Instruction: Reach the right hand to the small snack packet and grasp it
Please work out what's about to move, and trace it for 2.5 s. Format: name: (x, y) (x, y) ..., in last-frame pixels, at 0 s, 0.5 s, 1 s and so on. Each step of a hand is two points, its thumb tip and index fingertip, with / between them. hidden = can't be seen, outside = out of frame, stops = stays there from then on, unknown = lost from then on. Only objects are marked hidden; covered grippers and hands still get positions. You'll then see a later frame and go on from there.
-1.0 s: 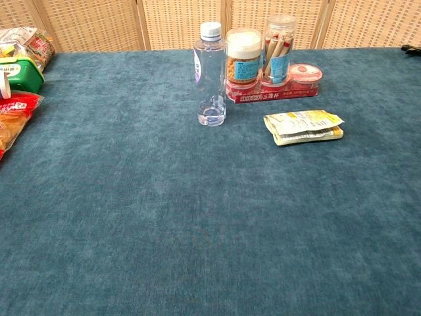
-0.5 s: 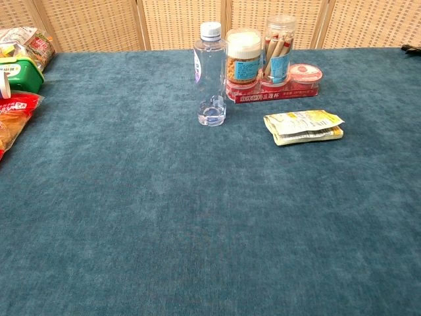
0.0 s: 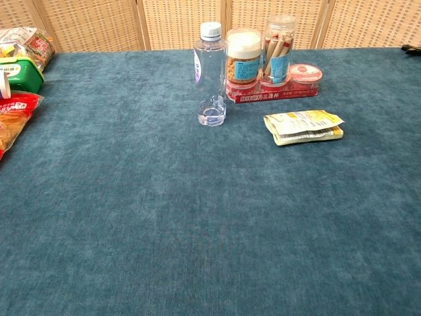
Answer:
small yellow snack packet: (303, 127) (303, 127) (303, 127) (305, 129) (316, 133) (332, 120)
right robot hand: outside (304, 142)/(287, 81) (300, 148)/(283, 92) (308, 155)/(286, 107) (324, 151)/(301, 116) (338, 137)/(316, 101)

